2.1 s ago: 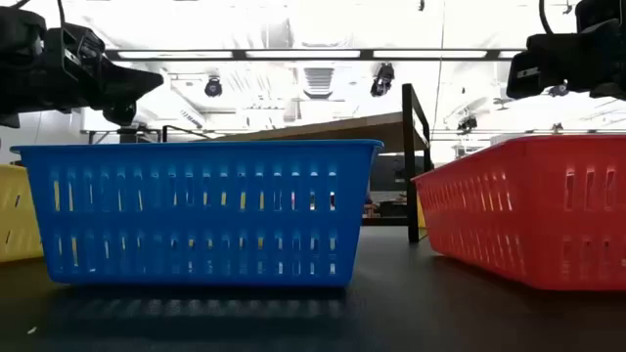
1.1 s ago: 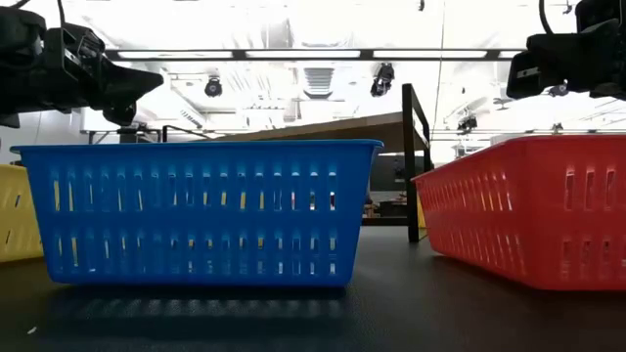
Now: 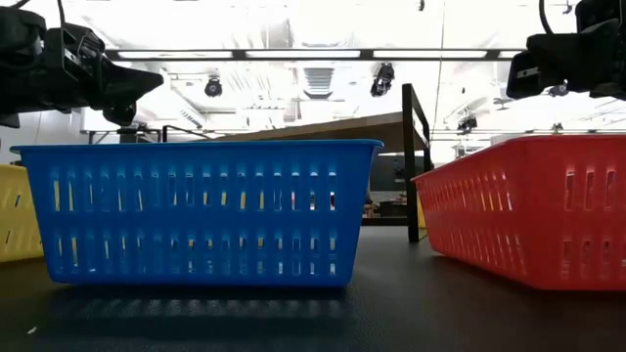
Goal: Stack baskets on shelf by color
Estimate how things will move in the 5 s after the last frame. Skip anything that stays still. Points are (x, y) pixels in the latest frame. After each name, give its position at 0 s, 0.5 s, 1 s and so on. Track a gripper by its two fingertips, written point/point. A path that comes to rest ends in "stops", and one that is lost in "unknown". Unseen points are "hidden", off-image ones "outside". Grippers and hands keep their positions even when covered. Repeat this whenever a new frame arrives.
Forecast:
left gripper: (163, 78)/(161, 81) (163, 78)/(161, 81) (163, 72)/(161, 75) (162, 66)/(160, 69) (114, 11)/(112, 12) outside outside outside (161, 0)/(158, 0) (198, 0)/(195, 0) outside
right gripper: (527, 44)/(530, 40) (527, 44)/(530, 40) (527, 43)/(530, 39) (526, 42)/(529, 38) (513, 33)/(516, 29) outside outside outside (445, 0)/(449, 0) stops

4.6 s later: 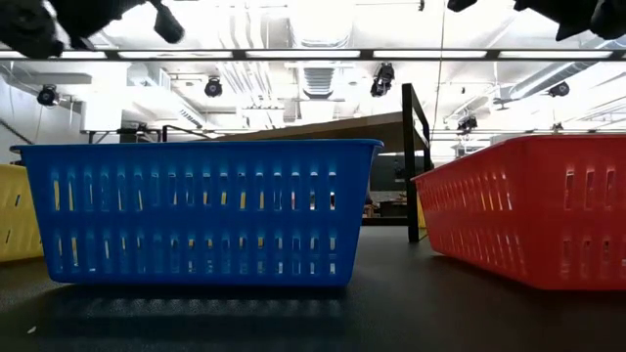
left gripper: (205, 0)/(202, 0) outside outside outside outside (159, 98)/(167, 97) (158, 133)/(172, 131) (140, 177)/(164, 175) (146, 190)/(172, 187) (150, 194)/(171, 192) (155, 203)/(162, 201)
right gripper: (445, 0)/(449, 0) (450, 0)/(454, 0) (455, 0)/(459, 0) (456, 0)/(460, 0) (459, 0)/(463, 0) (469, 0)/(473, 0) (477, 0)/(481, 0) stops

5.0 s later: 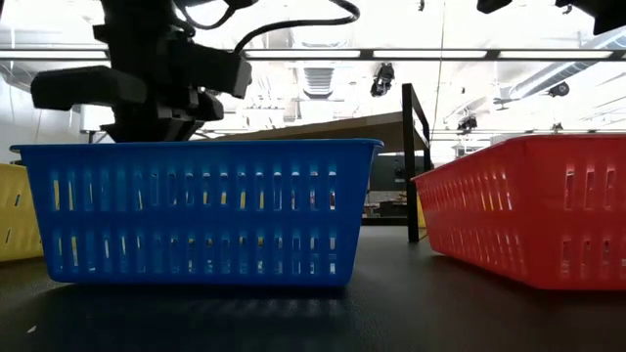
yellow plastic basket: (206, 214) (250, 117) (294, 19) (290, 44) (274, 93) (263, 117) (263, 117) (262, 117) (258, 118) (238, 120) (234, 120)
left gripper: (155, 203)/(162, 201) outside outside outside (274, 81)/(278, 81) (264, 99)/(270, 98) (274, 97)/(281, 94) (302, 114)/(306, 113) (303, 117)/(306, 116) (287, 123)/(289, 122) (276, 124)/(279, 123)

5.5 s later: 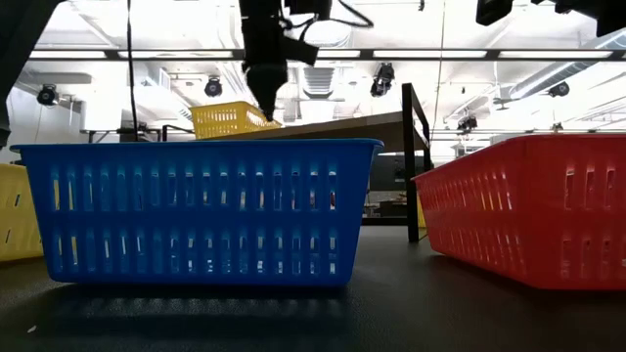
left gripper: (268, 122)/(271, 121) (262, 122)/(265, 122) (252, 122)/(256, 122) (250, 76)/(255, 76) (249, 30)/(253, 30) (247, 3)/(252, 3) outside outside outside outside outside
right gripper: (469, 0)/(473, 0) (469, 0)/(473, 0) (469, 0)/(473, 0) (469, 0)/(473, 0) (469, 0)/(473, 0) (453, 1)/(457, 1) (413, 5)/(416, 3) (393, 22)/(396, 25) (415, 52)/(419, 54) (457, 85)/(462, 87) (505, 117)/(510, 119)

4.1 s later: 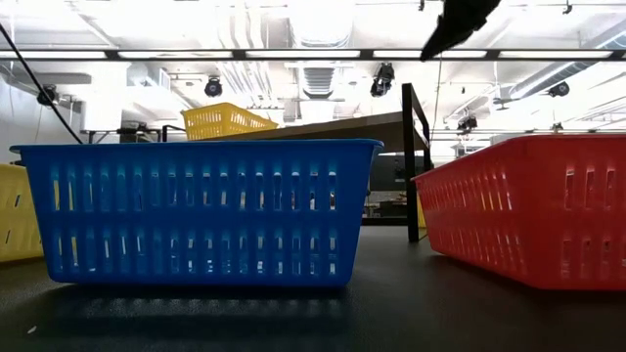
red plastic basket: hidden hidden hidden hidden hidden hidden hidden hidden hidden (518, 137) (477, 119)
right gripper: (420, 59)/(424, 61) (467, 91)/(472, 93) (514, 124)/(520, 126) (561, 156)/(568, 158) (553, 182)/(582, 186) (557, 192)/(589, 196) (561, 198)/(584, 202) (564, 201)/(573, 202) (557, 169)/(563, 170) (521, 118)/(526, 118) (473, 88)/(477, 88)

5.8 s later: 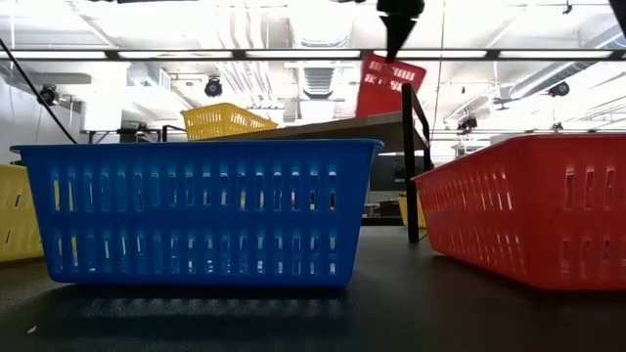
red plastic basket: (388, 92) (361, 96) (363, 97) (361, 102) (360, 106) (363, 105) (369, 103) (363, 99) stops
right gripper: (388, 63)/(392, 63) (361, 73)/(365, 73) (360, 75)/(364, 75) (354, 80)/(357, 80) (348, 93)/(351, 93) (349, 106)/(355, 106) (363, 112)/(371, 112) (381, 112)/(388, 112) (388, 100)/(393, 100) (404, 69)/(408, 69) (424, 84)/(428, 84)

